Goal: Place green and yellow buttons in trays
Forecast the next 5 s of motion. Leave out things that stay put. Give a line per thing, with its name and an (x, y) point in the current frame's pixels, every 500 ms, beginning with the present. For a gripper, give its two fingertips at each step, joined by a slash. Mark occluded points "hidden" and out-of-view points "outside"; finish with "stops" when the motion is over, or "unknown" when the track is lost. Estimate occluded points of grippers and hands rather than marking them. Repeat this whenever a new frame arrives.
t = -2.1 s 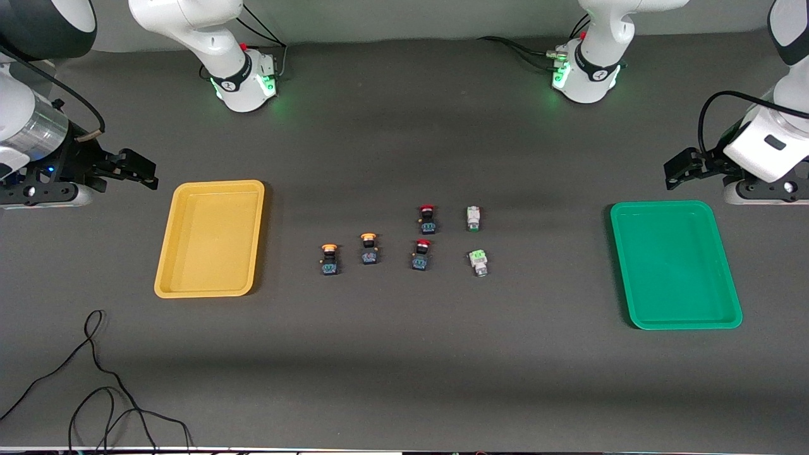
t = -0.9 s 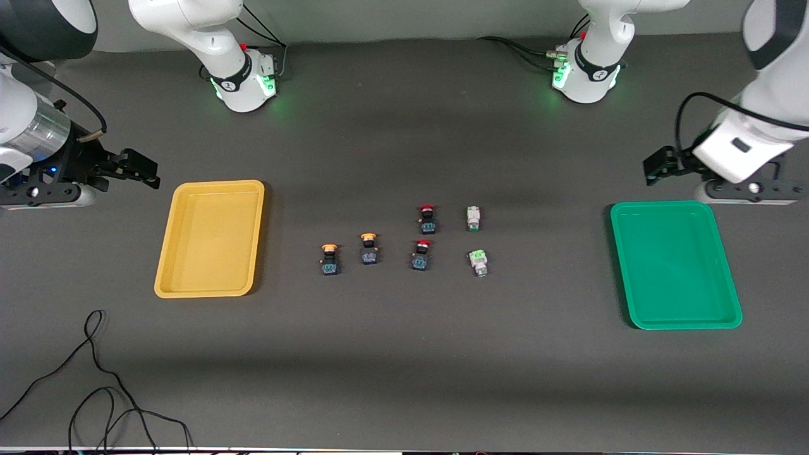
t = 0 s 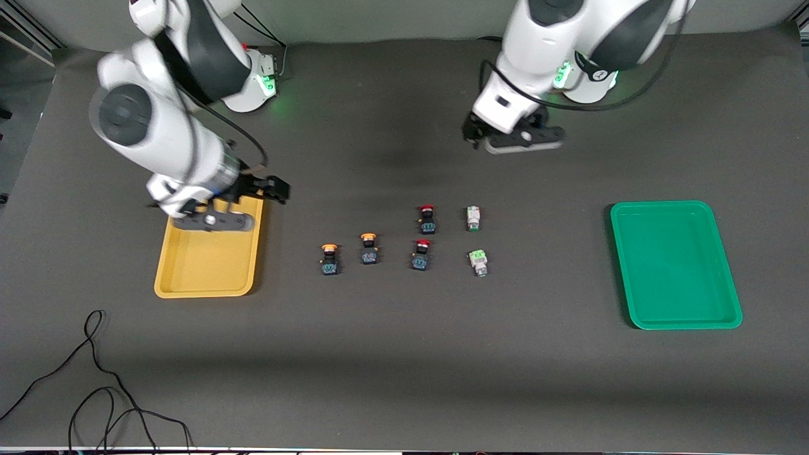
yellow-capped black button: (329, 259) (329, 259) (329, 259) (309, 253) (256, 237) (202, 221) (179, 221) (201, 234) (224, 239) stops
green and white button: (473, 217) (473, 217) (473, 217) (472, 218) (472, 220) (471, 221) (470, 222) hidden (655, 229) (685, 242) (657, 258)
robot's left gripper: (477, 146)/(519, 142) (457, 149)/(498, 145) (449, 179)/(486, 179) (449, 197)/(482, 199) (454, 210)/(485, 210) (461, 215)/(476, 216) (469, 225)/(481, 224) (511, 212)/(525, 210) (653, 219)/(667, 219) (672, 237)/(685, 237) (648, 254)/(660, 254)
robot's right gripper: (239, 199)/(281, 200) (296, 226)/(331, 227) (311, 253)/(342, 255) (318, 260)/(337, 261) (299, 258)/(315, 260) (210, 217)/(228, 217) (166, 222)/(182, 221) (203, 234)/(217, 233) (219, 240)/(233, 239) (212, 241)/(242, 239) (219, 237)/(251, 236)

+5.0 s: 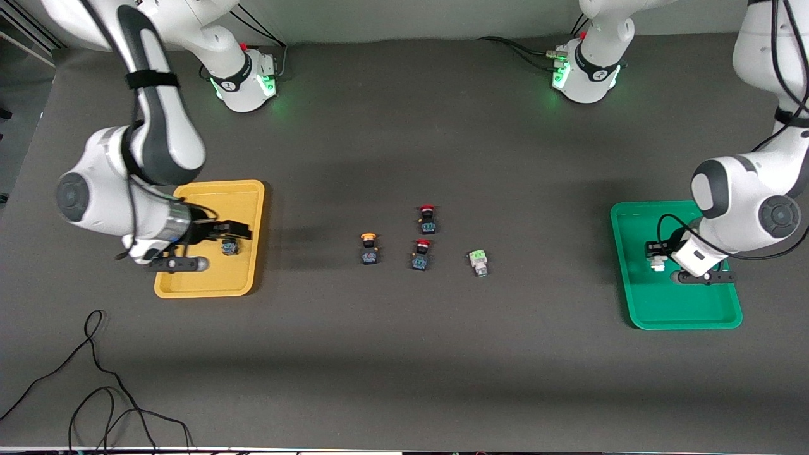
yellow-capped black button: (369, 248) (369, 248) (369, 248) (370, 248) (371, 249) (314, 239) (236, 226) (176, 231) (175, 238) (197, 241) (202, 243)
green and white button: (478, 262) (478, 262) (478, 262) (478, 262) (478, 262) (478, 262) (478, 262) hidden hidden hidden (717, 235)
robot's left gripper: (648, 254)/(660, 254) (645, 258)/(676, 257) (717, 237)/(765, 236) (639, 244)/(686, 245) (534, 236)/(579, 237) (469, 226)/(510, 225) (464, 244)/(498, 242) (464, 256)/(489, 251) (473, 263)/(487, 260) (519, 223)/(537, 220) (666, 223)/(685, 224)
robot's right gripper: (218, 237)/(250, 236) (296, 231)/(330, 235) (336, 245)/(369, 248) (353, 247)/(384, 249) (363, 254)/(380, 255) (333, 248)/(348, 251) (233, 228)/(250, 231) (171, 235)/(187, 236) (168, 242)/(183, 242) (197, 245)/(210, 244) (195, 249)/(216, 247)

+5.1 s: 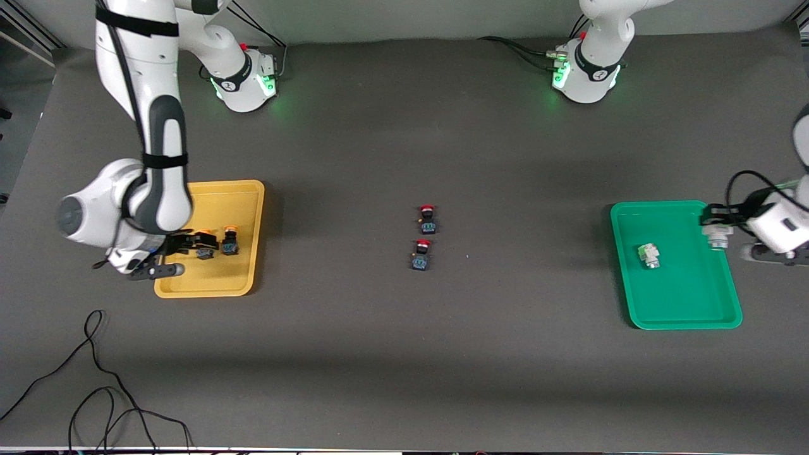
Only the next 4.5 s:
green and white button: (717, 235) (707, 251) (698, 254) (690, 257) stops
robot's left gripper: (700, 222)/(719, 223) (695, 242)/(711, 243) (678, 251)/(700, 252) (703, 251)/(742, 253) (730, 219)/(783, 226) (688, 208)/(745, 217) (673, 200)/(727, 200) (678, 196)/(731, 194) stops
robot's right gripper: (189, 250)/(216, 246) (126, 241)/(160, 236) (68, 204)/(113, 201) (71, 199)/(121, 197) (87, 199)/(137, 198) (85, 205)/(135, 205) (71, 195)/(123, 191) (96, 184)/(145, 180) (96, 188)/(146, 184) (103, 193)/(152, 188)

